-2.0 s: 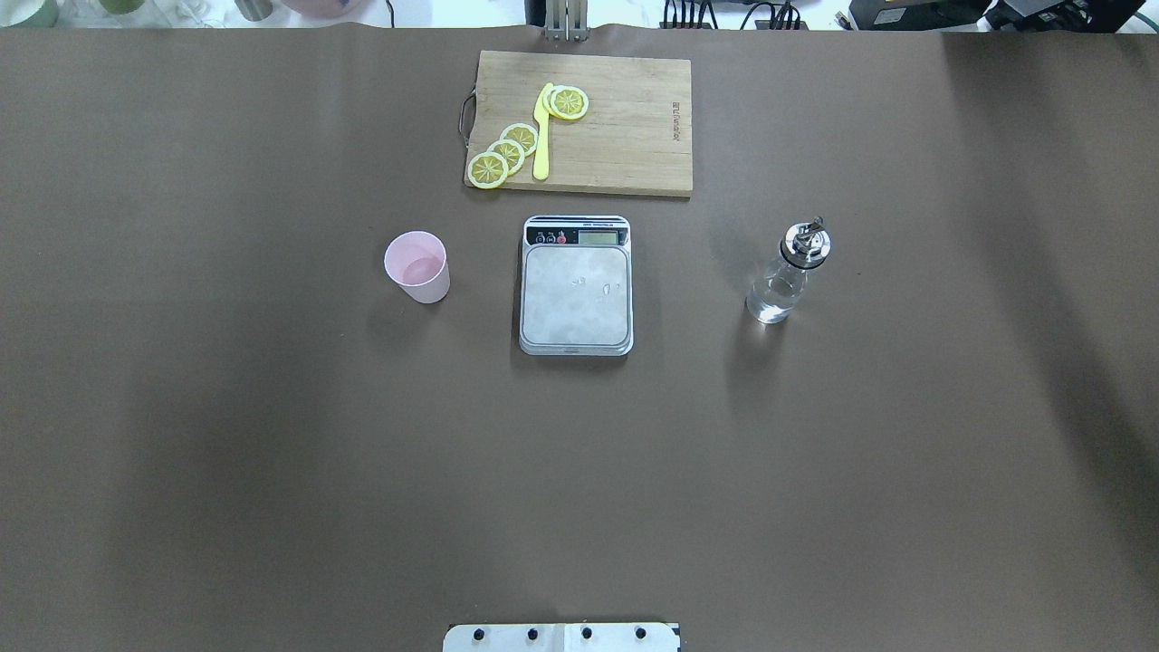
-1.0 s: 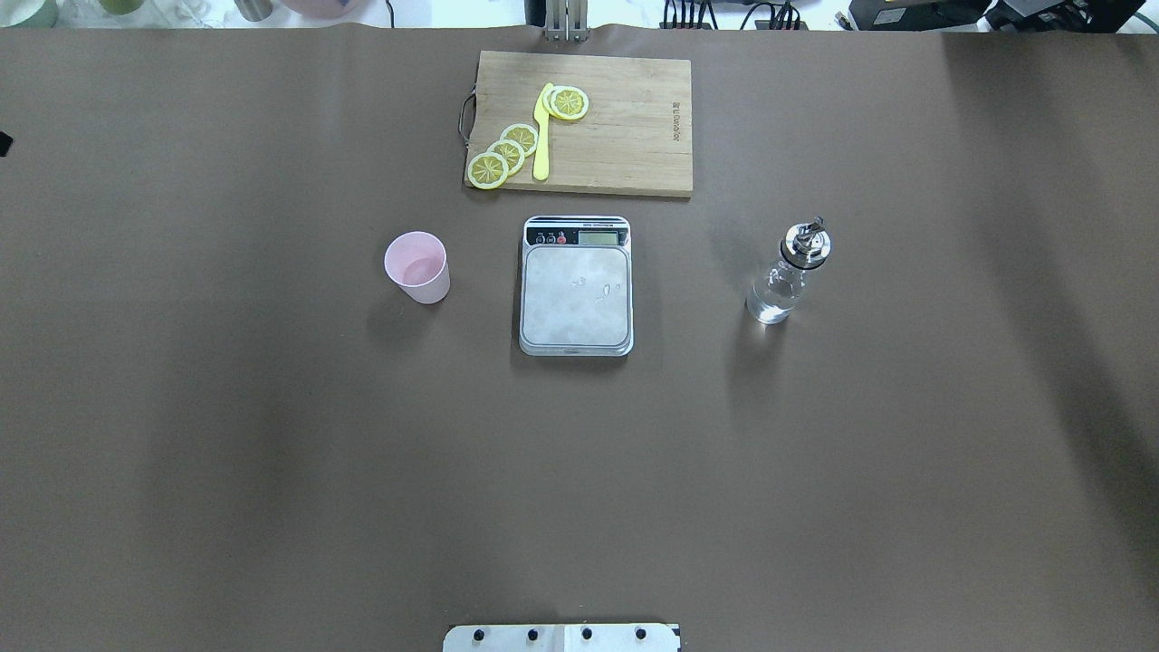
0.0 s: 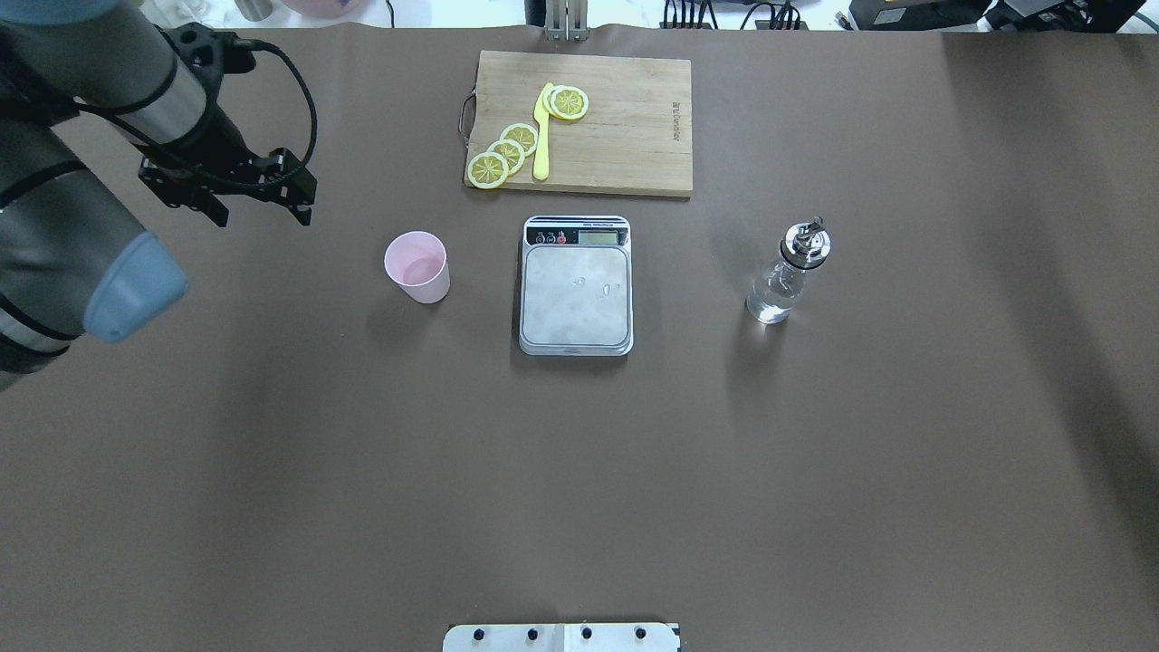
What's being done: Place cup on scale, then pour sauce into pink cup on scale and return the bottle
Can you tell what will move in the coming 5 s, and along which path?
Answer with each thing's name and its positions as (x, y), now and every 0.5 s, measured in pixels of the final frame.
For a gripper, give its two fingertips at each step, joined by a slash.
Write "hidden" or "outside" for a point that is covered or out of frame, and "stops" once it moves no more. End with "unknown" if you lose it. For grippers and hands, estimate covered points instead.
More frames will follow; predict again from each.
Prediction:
pink plastic cup: (418, 268) (418, 268) (418, 268) (418, 268) (419, 267) (423, 252) (448, 246) (502, 253) (557, 260) (593, 265) (596, 267)
robot's left gripper: (262, 234)/(337, 231) (327, 246)/(396, 239) (353, 252)/(409, 245) (368, 262)/(414, 258) (389, 267)/(414, 266) (400, 262)/(401, 262) (411, 233)/(413, 232) (486, 226)/(487, 225) (546, 256)/(547, 256) (564, 275)/(566, 275) (569, 276)/(571, 276)

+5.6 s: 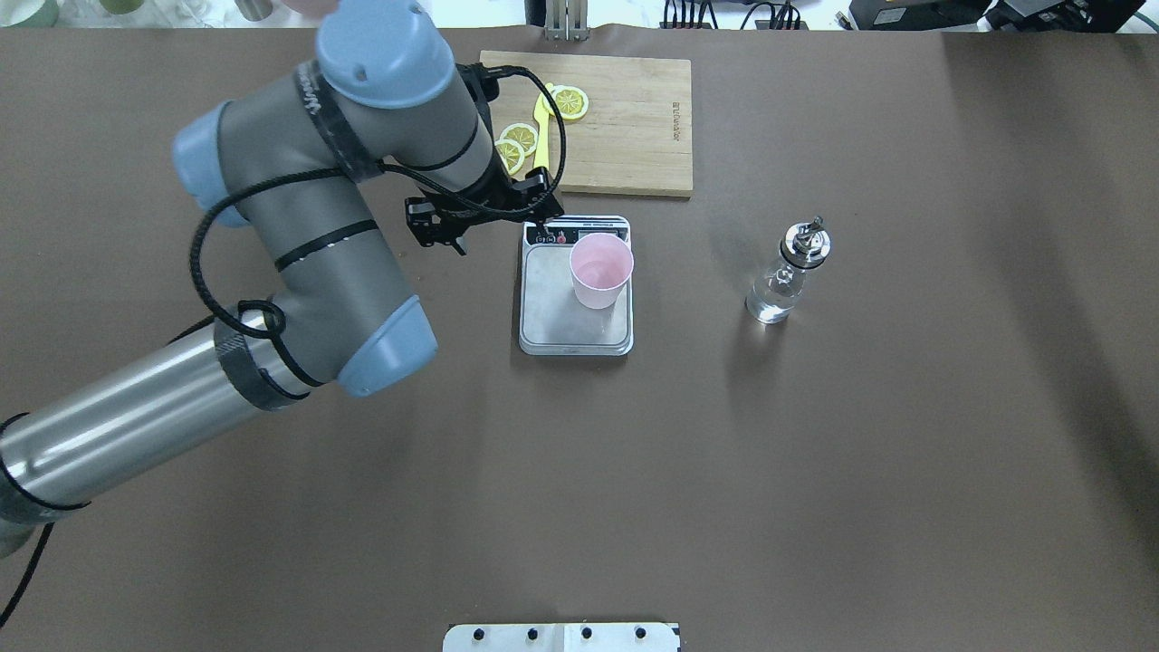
robot's left gripper: (472, 247)/(544, 232) (337, 185)/(413, 178) (260, 151)/(334, 150) (228, 143)/(303, 144) stops
robot's right gripper: outside outside (1129, 228)/outside (1002, 276)/(1063, 250) (914, 308)/(979, 286) (864, 330)/(929, 305) (820, 330)/(885, 304) (802, 329)/(866, 300) (804, 330)/(865, 301) (790, 331)/(848, 301) (782, 325)/(839, 296)

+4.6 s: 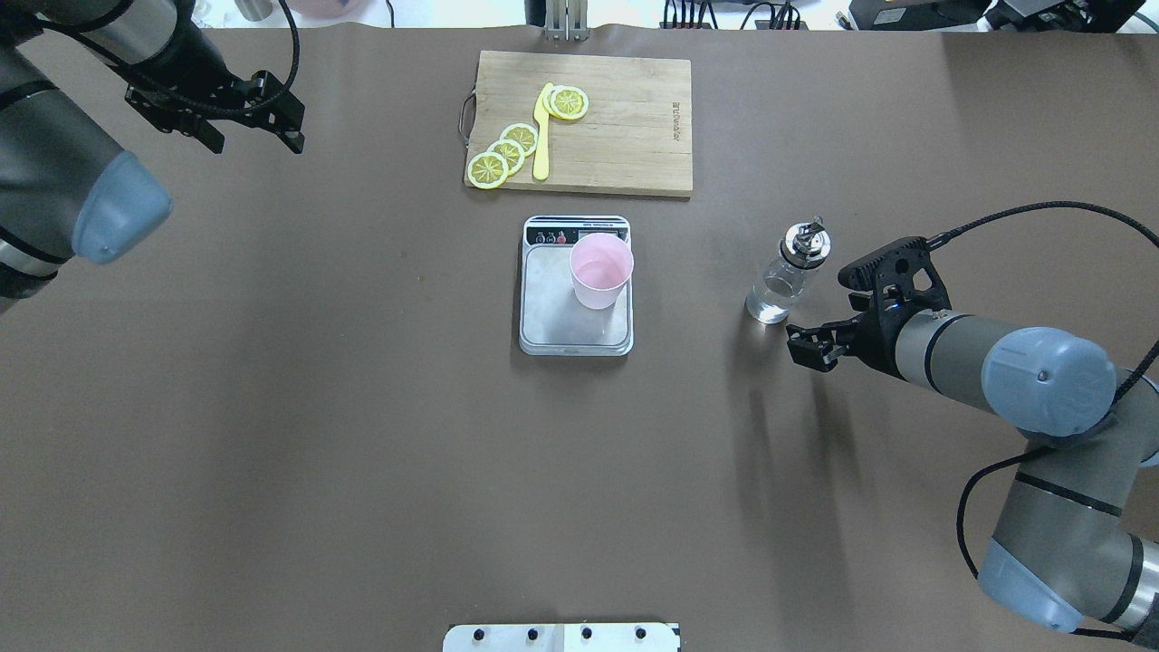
robot's right gripper: (788, 331)/(845, 301) (782, 322)/(839, 293) (772, 308)/(831, 279) (761, 304)/(818, 275) (760, 304)/(815, 274) (754, 295)/(808, 264) (761, 283)/(817, 253) (752, 292)/(808, 264) (748, 302)/(801, 275) (744, 296)/(797, 269) (751, 285)/(803, 259)

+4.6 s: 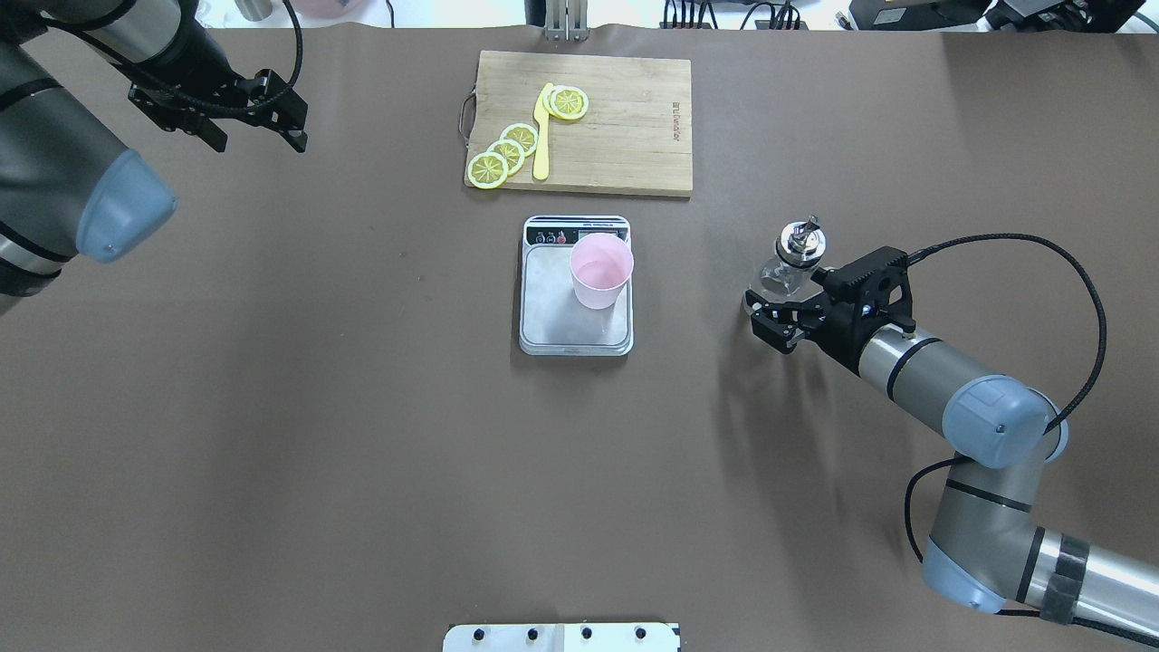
glass sauce bottle with metal spout: (782, 273) (783, 273) (784, 273) (784, 273) (786, 269) (787, 265) (788, 255) (788, 235) (781, 220) (773, 209) (761, 212)
robot's left gripper: (226, 143)/(300, 145) (226, 144)/(300, 145) (226, 144)/(300, 145) (226, 144)/(300, 145) (226, 144)/(300, 145) (227, 143)/(301, 144) (227, 143)/(301, 144) (204, 129)/(277, 134) (105, 102)/(177, 120) outside/(61, 137) outside
robot's right gripper: (746, 293)/(799, 267) (752, 283)/(803, 258) (747, 281)/(795, 257) (743, 279)/(790, 256) (743, 280)/(791, 258) (746, 276)/(785, 257) (743, 257)/(783, 238) (755, 244)/(796, 220) (757, 231)/(800, 200) (755, 230)/(794, 192) (741, 233)/(772, 190)

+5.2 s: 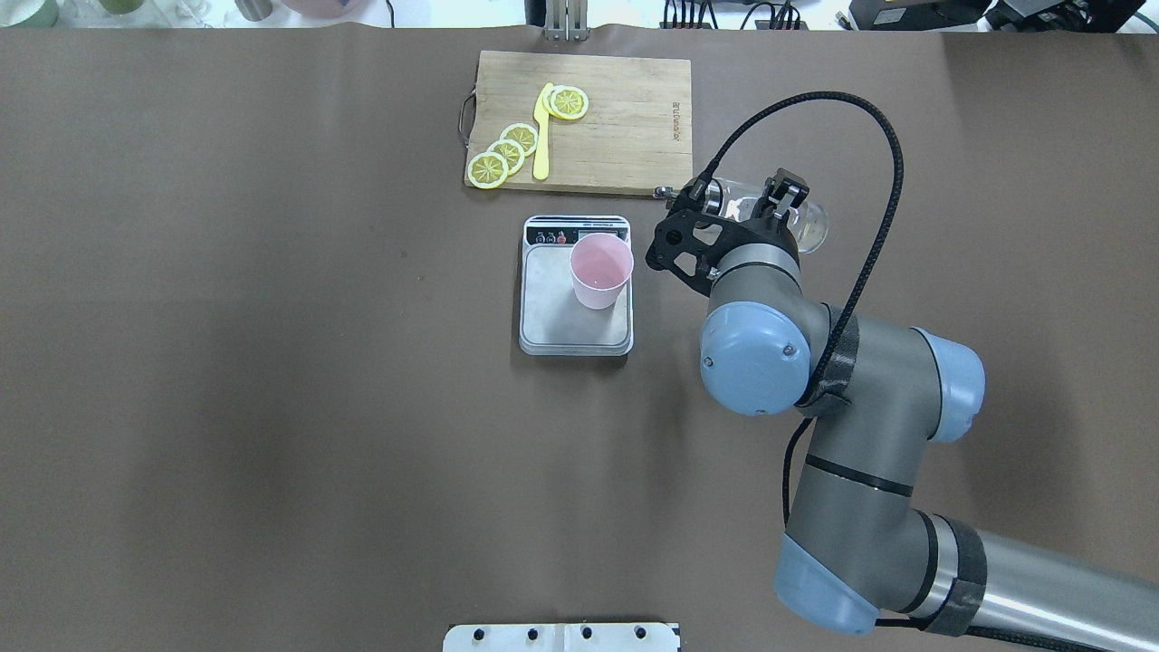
glass sauce bottle with metal spout: (757, 212) (765, 201) (765, 194) (743, 193) (735, 190) (735, 183) (738, 178) (744, 174) (753, 172) (742, 190) (744, 204)
robot's right gripper: (743, 230)/(770, 185) (761, 217)/(781, 168) (757, 209)/(771, 160) (742, 209)/(755, 160) (740, 206)/(748, 157) (743, 199)/(747, 149) (747, 194)/(748, 143) (750, 190)/(752, 139) (756, 188)/(761, 135) (737, 210)/(758, 158) (723, 229)/(759, 186)

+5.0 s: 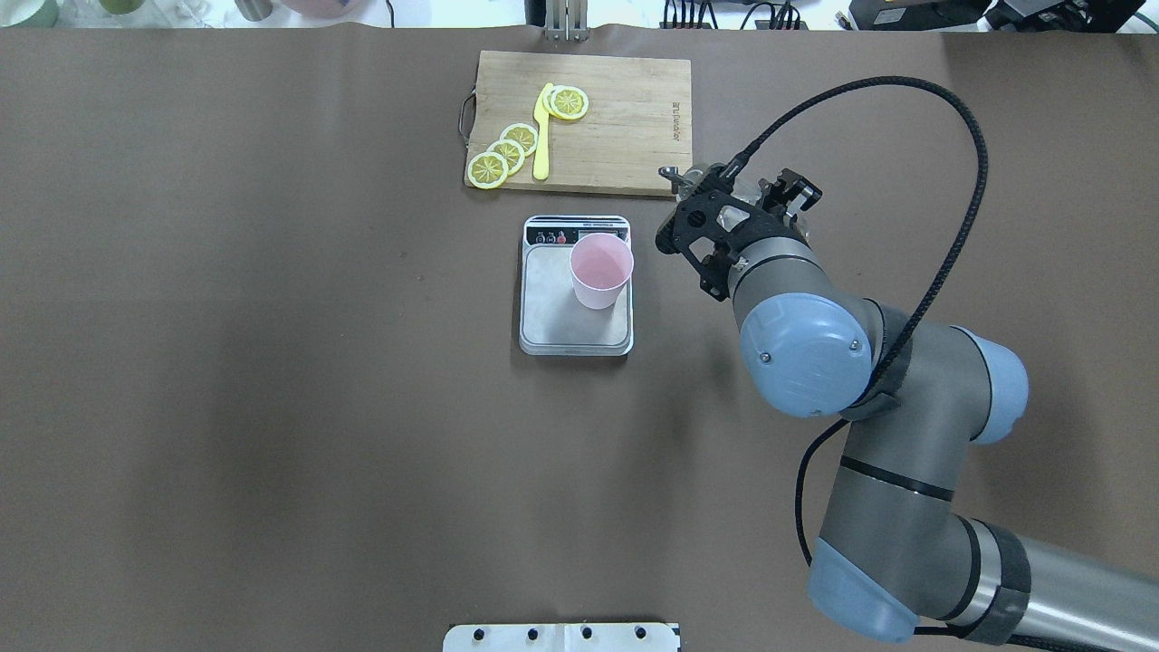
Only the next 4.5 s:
glass sauce bottle with metal spout: (744, 205) (762, 215) (790, 221) (808, 239) (813, 260) (806, 277) (798, 285) stops
robot's right gripper: (723, 229)/(761, 187) (720, 228)/(769, 201) (757, 234)/(806, 217) (771, 254)/(815, 241) (775, 269)/(817, 255) (769, 285)/(811, 269) (763, 292)/(805, 275) stops

